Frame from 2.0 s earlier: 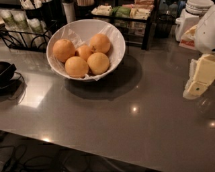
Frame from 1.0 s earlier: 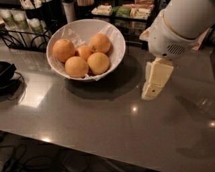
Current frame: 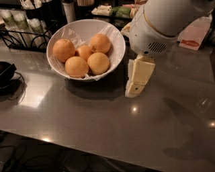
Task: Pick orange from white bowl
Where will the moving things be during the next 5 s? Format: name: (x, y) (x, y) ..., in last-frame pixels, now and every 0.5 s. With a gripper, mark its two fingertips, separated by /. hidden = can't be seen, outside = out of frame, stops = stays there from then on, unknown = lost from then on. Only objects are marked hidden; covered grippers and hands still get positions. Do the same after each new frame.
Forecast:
robot gripper: (129, 96)/(122, 32) (107, 81)/(103, 23) (96, 75)/(92, 18) (87, 72)/(85, 16) (75, 69)/(78, 15) (63, 66)/(71, 14) (53, 60)/(61, 13) (47, 57)/(55, 12) (51, 58)/(58, 16) (60, 61)/(67, 22) (63, 60)/(69, 26)

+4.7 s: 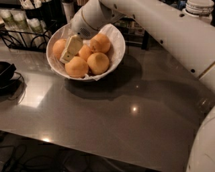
robot gripper: (63, 62)/(70, 24) (62, 59)/(69, 27) (62, 56)/(68, 30) (61, 58)/(66, 30) (60, 60)/(67, 34) (60, 61)/(66, 35) (59, 61)/(65, 37) (59, 61)/(64, 38) stops

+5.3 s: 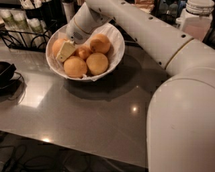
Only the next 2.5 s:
orange: (63, 50) (68, 42) (77, 35) (83, 34) (90, 34) (94, 33)
robot gripper: (59, 60)/(64, 38) (64, 54)/(71, 31) (72, 48)/(80, 23) (78, 48)/(87, 22) (83, 48)/(95, 21) (87, 48)/(99, 20)

